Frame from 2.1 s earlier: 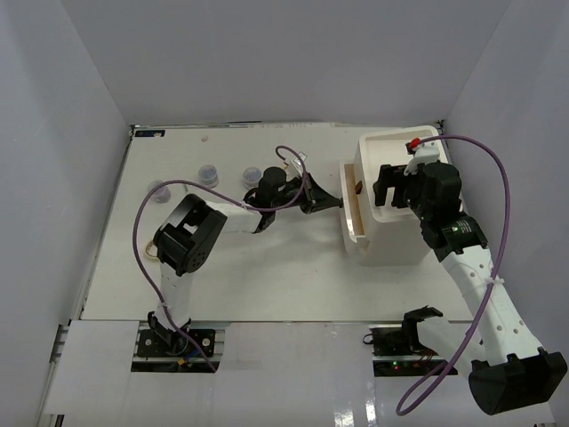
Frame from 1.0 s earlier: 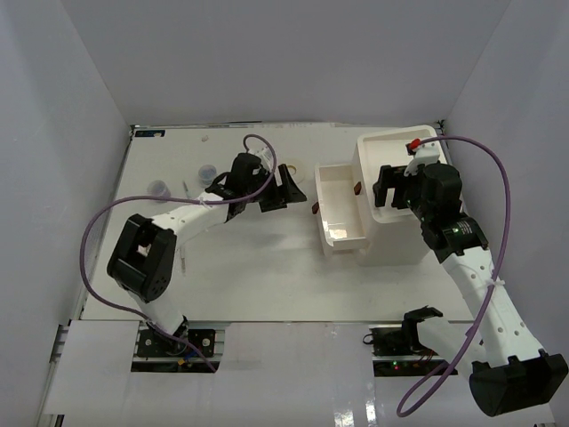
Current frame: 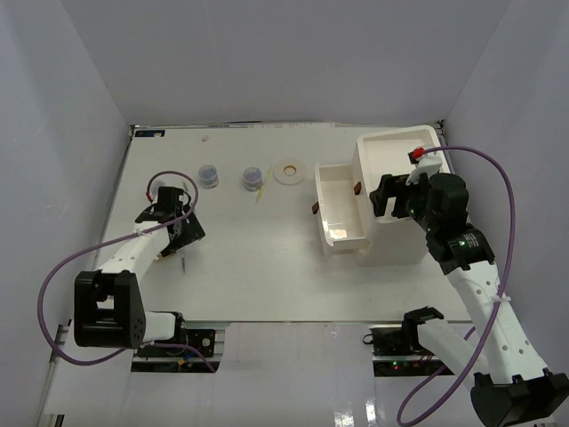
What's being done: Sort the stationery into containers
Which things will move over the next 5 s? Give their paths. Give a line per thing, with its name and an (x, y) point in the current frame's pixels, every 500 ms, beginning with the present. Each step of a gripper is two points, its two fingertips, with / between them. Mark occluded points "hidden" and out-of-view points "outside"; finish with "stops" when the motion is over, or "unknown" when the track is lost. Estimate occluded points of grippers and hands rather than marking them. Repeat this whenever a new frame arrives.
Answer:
grey and white pen: (182, 254) (182, 254) (196, 250) (247, 220) (309, 189) (340, 208) hidden hidden (342, 205) (326, 211) hidden
robot's left gripper: (174, 250)/(197, 238) (178, 258)/(199, 247) (190, 251)/(197, 248) (231, 245)/(233, 244) (313, 189)/(314, 188) (323, 195)/(340, 188) (219, 185)/(243, 174) (183, 206)/(204, 196) (184, 195)/(199, 187) (185, 198)/(197, 192) (191, 197)/(192, 196)

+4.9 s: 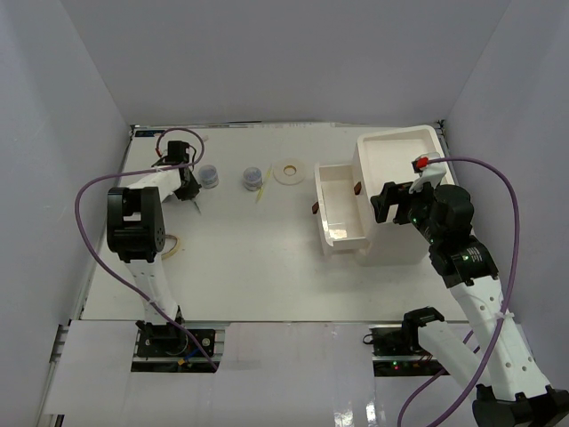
green and white pen: (192, 197) (214, 190) (312, 184) (347, 203) hidden hidden (349, 206) (328, 210) stops
yellow pen: (263, 184) (263, 184) hidden hidden (263, 184) hidden hidden hidden (277, 197) (303, 189) (329, 198)
robot's left gripper: (190, 197)/(192, 196) (209, 189)/(210, 188) (310, 185)/(311, 185) (325, 186)/(339, 183) (271, 178)/(290, 180) (248, 194)/(265, 195) (251, 196)/(266, 197) (260, 194)/(263, 195) (272, 219)/(274, 219) (297, 199)/(298, 198) (330, 203)/(333, 202)

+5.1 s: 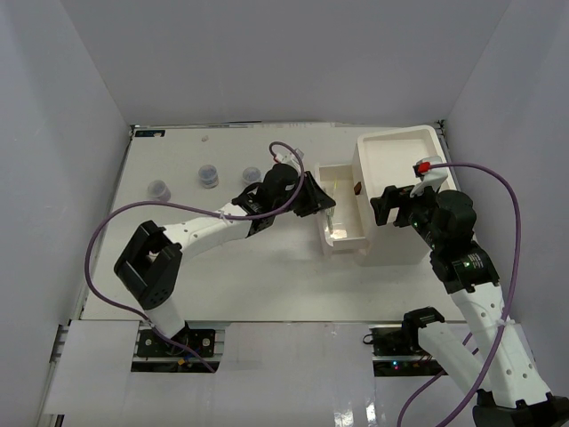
white middle drawer: (341, 208) (341, 208) (341, 208) (341, 208) (343, 208) (347, 205) (356, 205) (369, 207) stops
grey and white pen: (326, 211) (326, 211) (326, 211) (326, 211) (328, 210) (333, 205) (337, 202) hidden hidden hidden hidden
green and white pen: (327, 210) (327, 210) (327, 210) (327, 210) (329, 208) (337, 204) (342, 202) hidden hidden hidden hidden
yellow pen: (333, 199) hidden hidden hidden (349, 206) (343, 204) (340, 202) hidden hidden hidden hidden
robot's left gripper: (329, 205)/(335, 202) (317, 199)/(328, 197) (291, 201)/(298, 200) (304, 197)/(311, 197) (309, 199)/(316, 199) (318, 193)/(325, 193) (328, 203)/(335, 203) (349, 207)/(356, 208) (342, 211)/(350, 212) (330, 218)/(338, 222) (336, 213)/(343, 219)
robot's right gripper: (373, 198)/(403, 192) (369, 197)/(399, 190) (368, 192)/(398, 187) (375, 186)/(406, 183) (380, 183)/(412, 182) (375, 184)/(407, 181) (377, 182)/(408, 179) (373, 182)/(404, 178) (372, 182)/(402, 177) (367, 182)/(397, 176) (367, 184)/(397, 178)

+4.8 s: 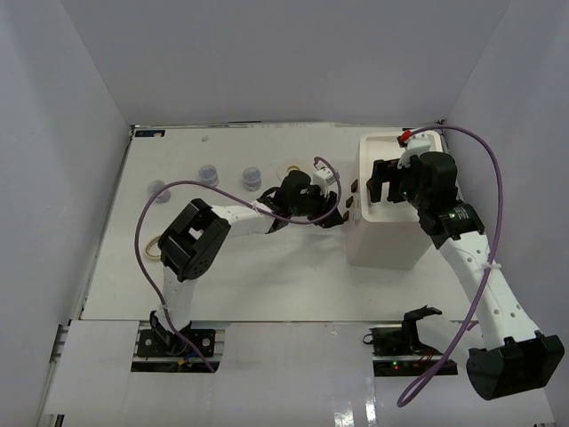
white bottom drawer: (366, 222) (366, 222) (366, 222) (366, 222) (366, 223) (358, 224) (345, 226) (337, 226) stops
robot's left gripper: (336, 216)/(343, 221) (336, 212)/(342, 221) (342, 211)/(347, 225) (347, 213)/(348, 227) (348, 219)/(348, 219) (337, 227)/(337, 227) (323, 227)/(323, 227) (311, 227)/(311, 227) (302, 221)/(307, 231) (281, 198)/(297, 211) (214, 194)/(241, 190)
robot's right gripper: (367, 183)/(397, 177) (367, 186)/(397, 179) (368, 188)/(397, 181) (368, 189)/(398, 181) (368, 190)/(398, 182) (373, 189)/(404, 183) (376, 185)/(408, 181) (377, 185)/(408, 181) (377, 186)/(409, 182) (377, 190)/(409, 185) (376, 193)/(407, 188)

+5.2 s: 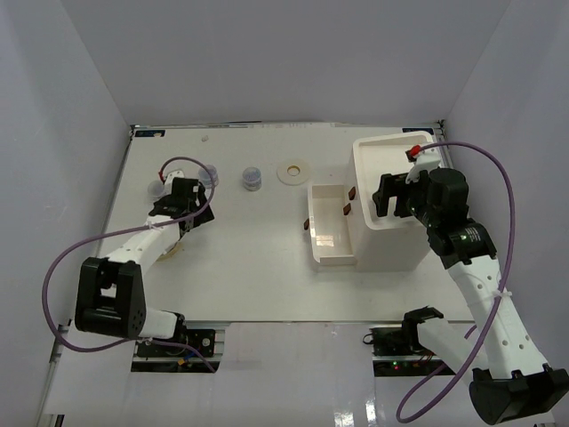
thin tan tape ring: (163, 247) (163, 247) (162, 247) (219, 239) hidden hidden (325, 230) (327, 230) (325, 230) (325, 231) (331, 232)
robot's left gripper: (177, 225)/(203, 215) (166, 244)/(189, 232) (176, 241)/(191, 234) (246, 235)/(247, 235) (317, 226)/(317, 227) (332, 229)/(333, 237) (321, 211)/(329, 235) (299, 180)/(315, 194) (325, 212)/(331, 218) (328, 223)/(331, 226) (336, 224)/(339, 226)

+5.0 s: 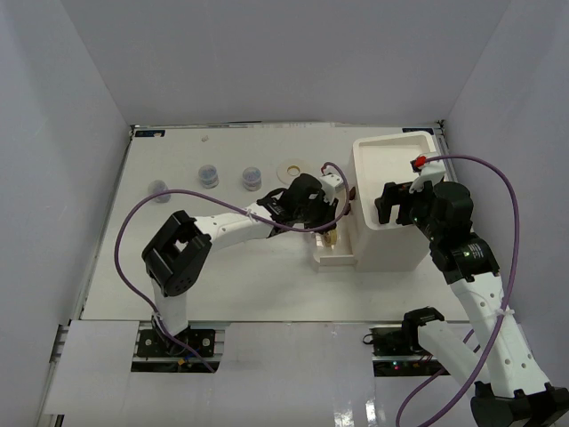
thin tan tape ring: (330, 232) (342, 236) stops
wide white tape roll: (293, 172) (293, 172) hidden (293, 172) (293, 172) (292, 174) (290, 177) (322, 185) (328, 212) (329, 217) (328, 218)
robot's left gripper: (333, 225)/(336, 226) (337, 219)/(343, 224) (307, 194)/(325, 201) (271, 159)/(295, 163) (269, 164)/(290, 168) (276, 168)/(288, 171) (275, 171)/(285, 173) (306, 169)/(317, 175) (311, 193)/(322, 201) (313, 199)/(328, 209) (310, 203)/(326, 212)

